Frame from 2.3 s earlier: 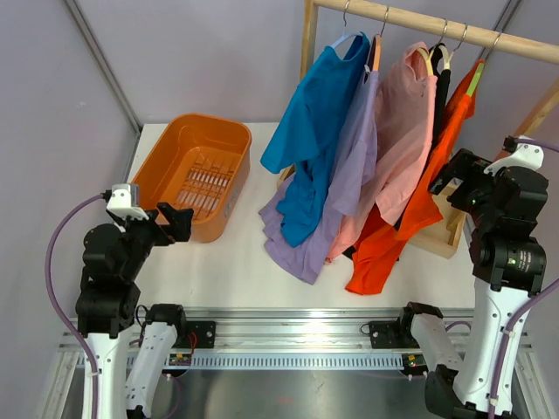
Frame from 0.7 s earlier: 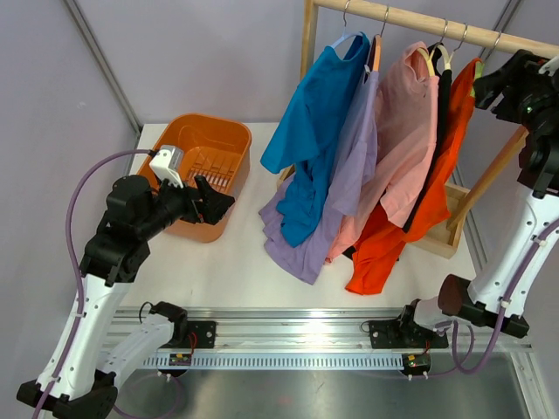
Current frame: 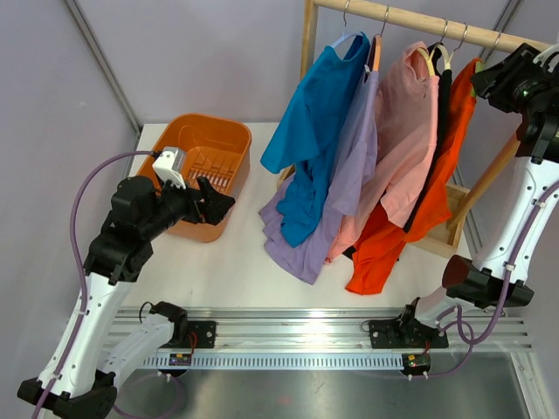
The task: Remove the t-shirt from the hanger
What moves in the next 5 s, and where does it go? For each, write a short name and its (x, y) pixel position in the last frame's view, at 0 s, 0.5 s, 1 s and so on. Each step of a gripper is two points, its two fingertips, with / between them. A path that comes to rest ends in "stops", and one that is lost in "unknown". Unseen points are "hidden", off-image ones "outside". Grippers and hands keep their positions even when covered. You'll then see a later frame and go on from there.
orange t-shirt: (415, 192) (419, 186) (423, 180) (430, 177) (439, 175) (443, 185) (445, 199) (428, 193) (405, 182) (397, 174) (397, 167)
lime green hanger: (476, 79) (473, 77) (470, 74) (473, 72) (478, 70) (483, 91) (487, 119) (455, 122) (411, 123) (400, 118) (404, 110)
robot's left gripper: (206, 193)/(234, 198) (206, 194)/(234, 200) (209, 194)/(236, 200) (210, 195)/(237, 201) (210, 196)/(237, 202) (209, 196)/(236, 202) (209, 198)/(235, 206) (209, 195)/(233, 205) (205, 183)/(224, 196) (215, 176)/(233, 185) (236, 177)/(256, 183)
robot's right gripper: (473, 77)/(485, 83) (467, 76)/(477, 81) (466, 78)/(471, 81) (474, 77)/(476, 79) (482, 67)/(484, 69) (485, 82)/(488, 83) (489, 129)/(494, 129) (462, 122)/(466, 121) (425, 111)/(429, 109) (433, 120)/(436, 117) (460, 114)/(462, 112)

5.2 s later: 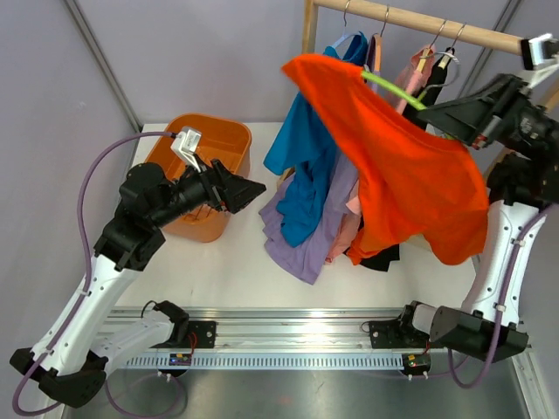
orange t-shirt: (397, 164) (361, 190) (351, 211) (352, 215) (354, 216) (349, 220) (345, 224) (337, 224) (334, 223) (330, 223) (311, 223)
lime green hanger: (406, 107) (343, 146) (328, 169) (330, 175) (332, 179) (332, 187) (332, 195) (332, 202) (331, 202) (327, 196) (314, 194)
robot's left gripper: (244, 178)/(265, 184) (242, 181)/(261, 190) (271, 179)/(295, 175) (277, 175)/(298, 166) (286, 166)/(287, 166) (270, 168)/(270, 168) (256, 179)/(256, 179) (245, 174)/(245, 174) (245, 175)/(245, 175) (243, 178)/(243, 178) (234, 180)/(234, 180)
robot's right gripper: (421, 111)/(420, 111) (342, 141)/(342, 140) (326, 166)/(327, 165) (328, 171)/(330, 170) (331, 172)/(332, 171) (341, 188)/(342, 186) (342, 202)/(343, 199) (342, 208)/(343, 205) (343, 207)/(344, 204) (340, 203)/(341, 200) (342, 200)/(342, 198)

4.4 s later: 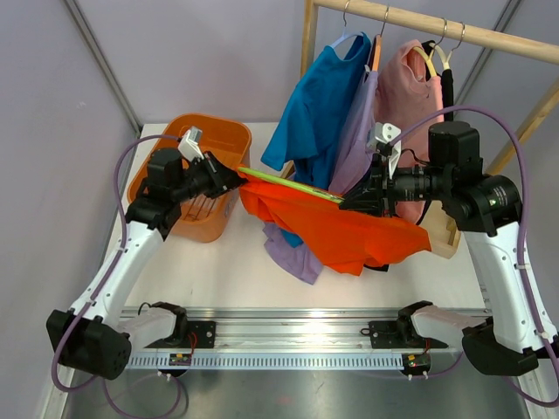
orange t-shirt: (334, 223) (318, 220) (282, 234) (281, 234) (281, 234) (280, 234) (281, 235) (283, 235) (286, 236) (290, 242) (292, 244)
lime green hanger: (329, 200) (316, 179) (304, 256) (305, 257) (305, 257) (306, 258) (310, 258) (323, 250) (336, 243) (332, 251) (331, 251)
robot's left gripper: (244, 178)/(244, 178) (236, 179)/(236, 178) (232, 188)/(232, 188) (239, 183)/(239, 183) (236, 188)/(236, 188) (234, 193)/(234, 193) (233, 197)/(233, 197) (230, 203)/(231, 203) (220, 213)/(239, 210) (236, 215)/(256, 217) (239, 222)/(257, 226)
robot's right gripper: (341, 204)/(341, 201) (340, 202)/(341, 199) (339, 194)/(339, 194) (316, 281)/(312, 266) (308, 289)/(307, 272) (305, 281)/(305, 271) (312, 279)/(312, 278) (336, 275)/(336, 274) (340, 262)/(341, 261) (335, 271)/(335, 270) (333, 272)/(333, 271)

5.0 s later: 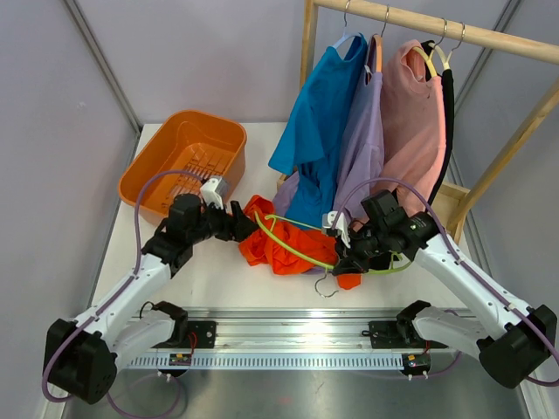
lime green hanger: (331, 251) (332, 248) (332, 255) (321, 271) (309, 279) (304, 282) (305, 284) (304, 280) (302, 269) (299, 257) (296, 256)
robot's left gripper: (240, 221)/(258, 225) (252, 215)/(252, 215) (230, 209)/(253, 219) (258, 220)/(273, 243) (285, 248)/(295, 269) (293, 263)/(294, 265) (295, 286)/(295, 286) (300, 291)/(300, 291) (303, 287)/(303, 287) (304, 283)/(304, 283) (300, 286)/(300, 286)
robot's right gripper: (333, 272)/(333, 271) (333, 271)/(333, 270) (342, 274)/(342, 273) (337, 298)/(337, 297) (327, 292)/(326, 291) (325, 293)/(325, 292) (325, 296)/(323, 292) (321, 268)/(317, 253) (315, 260)/(314, 238) (303, 247)/(308, 220) (301, 248)/(299, 221)

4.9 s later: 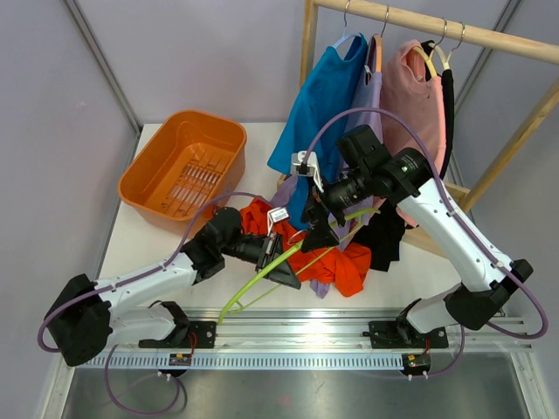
lime green hanger: (297, 257) (293, 250) (288, 244) (284, 238) (286, 242) (291, 250) (301, 265) (310, 284) (312, 287) (309, 277) (305, 268)
robot's left gripper: (301, 286)/(301, 286) (292, 298)/(292, 298) (302, 280)/(302, 281) (301, 272)/(301, 272) (295, 279)/(295, 279) (294, 279)/(295, 279) (285, 261)/(294, 266) (260, 244)/(272, 249) (268, 272)/(276, 271) (280, 281)/(283, 281) (276, 277)/(277, 277)
robot's right gripper: (301, 247)/(301, 220) (293, 230)/(291, 199) (304, 217)/(303, 179) (314, 227)/(312, 188) (306, 224)/(302, 198) (311, 212)/(311, 212) (324, 238)/(324, 237) (335, 257)/(335, 256) (336, 246)/(336, 245) (334, 233)/(334, 233) (331, 238)/(331, 234)

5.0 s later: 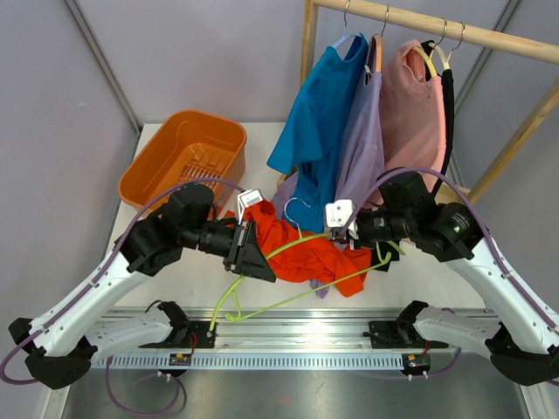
lime green hanger: (304, 268) (267, 269) (244, 233) (220, 165) (248, 123) (238, 118) (242, 110) (246, 103) (257, 93) (361, 95) (498, 127)
robot's left gripper: (275, 276)/(276, 277) (247, 285)/(248, 286) (229, 256)/(230, 258) (188, 201)/(189, 203) (235, 147)/(238, 148) (230, 148)/(233, 149) (243, 151)/(246, 152) (252, 153)/(254, 154) (241, 150)/(260, 159) (175, 166)/(196, 184) (197, 178)/(223, 195)
robot's right gripper: (330, 239)/(330, 233) (326, 240)/(323, 201) (332, 202)/(337, 168) (313, 176)/(316, 153) (281, 130)/(288, 117) (223, 143)/(237, 136) (219, 139)/(234, 132) (218, 137)/(220, 136) (224, 141)/(224, 141) (329, 108)/(329, 108) (415, 176)/(415, 176)

